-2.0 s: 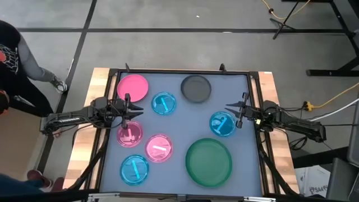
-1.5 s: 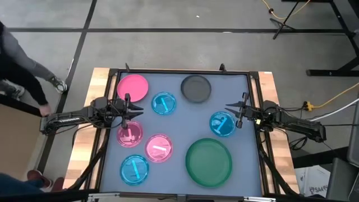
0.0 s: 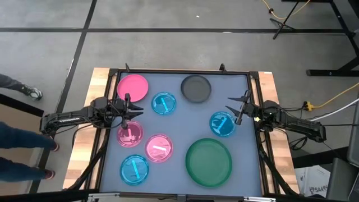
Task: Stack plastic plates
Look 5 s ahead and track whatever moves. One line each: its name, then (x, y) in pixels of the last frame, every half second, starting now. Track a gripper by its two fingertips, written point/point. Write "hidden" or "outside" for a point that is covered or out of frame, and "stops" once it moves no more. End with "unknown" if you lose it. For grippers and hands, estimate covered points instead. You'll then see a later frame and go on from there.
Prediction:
robot's right gripper: (226, 106)/(228, 98) (229, 103)/(233, 93) (236, 93)/(241, 84) (231, 81)/(237, 72) (225, 66)/(232, 57) (214, 55)/(219, 46) (211, 57)/(216, 49) (209, 61)/(213, 54) (207, 70)/(210, 63) (204, 77)/(207, 71) (205, 83)/(207, 77)

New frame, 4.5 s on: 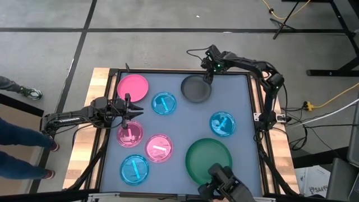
dark gray plate: (196, 89) (196, 89) (196, 88) (197, 89) (198, 91) (198, 92) (198, 94) (199, 97) (201, 96) (203, 95) (205, 100)
robot's right gripper: (204, 77)/(207, 71) (205, 83)/(207, 77) (205, 84)/(208, 78) (206, 82)/(207, 79) (206, 82)/(207, 80) (205, 82)/(205, 82) (204, 83)/(204, 83) (203, 86)/(203, 86) (203, 87)/(203, 87) (204, 82)/(204, 82) (204, 86)/(204, 86)

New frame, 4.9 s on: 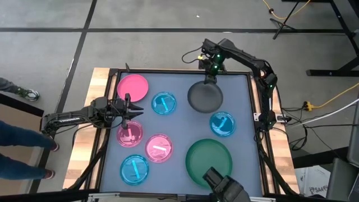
dark gray plate: (205, 97) (204, 112) (205, 129) (208, 144) (209, 155) (210, 158) (210, 159) stops
robot's right gripper: (205, 84)/(205, 84) (200, 98)/(200, 98) (197, 114)/(197, 114) (197, 130)/(197, 130) (196, 141)/(196, 141) (196, 146)/(196, 146) (197, 147)/(197, 147) stops

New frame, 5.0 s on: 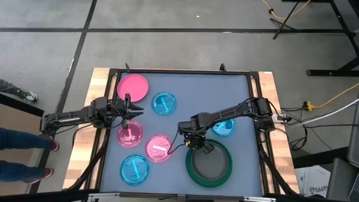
robot's left gripper: (144, 110)/(143, 113) (144, 110)/(143, 113) (144, 110)/(143, 113) (144, 110)/(143, 113) (144, 110)/(143, 113) (142, 100)/(142, 102) (144, 91)/(146, 93) (146, 91)/(148, 92) (145, 94)/(147, 96) (144, 96)/(146, 97) (143, 98)/(145, 99)
robot's right gripper: (198, 149)/(196, 148) (198, 149)/(196, 148) (198, 149)/(196, 147) (198, 143)/(196, 141) (198, 130)/(196, 128) (200, 124)/(199, 121) (203, 123)/(201, 120) (203, 120)/(202, 118) (198, 110)/(197, 107) stops

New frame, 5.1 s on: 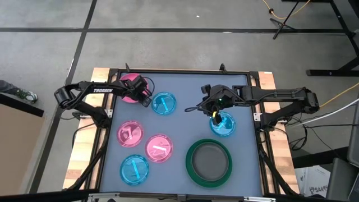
opaque pink plate: (133, 88) (132, 88) (131, 90) (134, 91) (136, 93) (138, 94) (140, 95) (144, 92) (153, 88) (160, 94) (173, 106)
robot's left gripper: (143, 98)/(145, 99) (143, 98)/(144, 99) (143, 98)/(143, 99) (145, 100)/(145, 100) (146, 102)/(146, 102) (147, 103)/(147, 103) (148, 106)/(148, 106) (151, 104)/(151, 104) (158, 100)/(158, 100) (162, 108)/(162, 108) (170, 120)/(170, 120)
robot's right gripper: (198, 109)/(197, 106) (198, 109)/(197, 106) (198, 109)/(197, 106) (197, 109)/(196, 106) (197, 109)/(196, 106) (197, 109)/(196, 106) (197, 109)/(196, 106) (197, 109)/(196, 106) (197, 109)/(196, 106) (199, 108)/(198, 105) (208, 106)/(207, 103)

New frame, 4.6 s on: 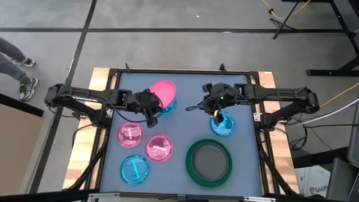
opaque pink plate: (161, 95) (176, 109) (191, 123) (203, 132) (208, 145) (209, 151) (208, 154) (208, 157) stops
robot's left gripper: (163, 110)/(163, 110) (172, 123)/(172, 123) (188, 140)/(188, 140) (199, 150)/(199, 150) (205, 163)/(205, 163) (204, 170)/(204, 170) (203, 173)/(203, 173) (203, 173)/(203, 174) (204, 171)/(203, 175) (206, 160)/(206, 164) (199, 130)/(200, 134)
robot's right gripper: (199, 108)/(198, 105) (209, 105)/(209, 102) (214, 103)/(213, 100) stops

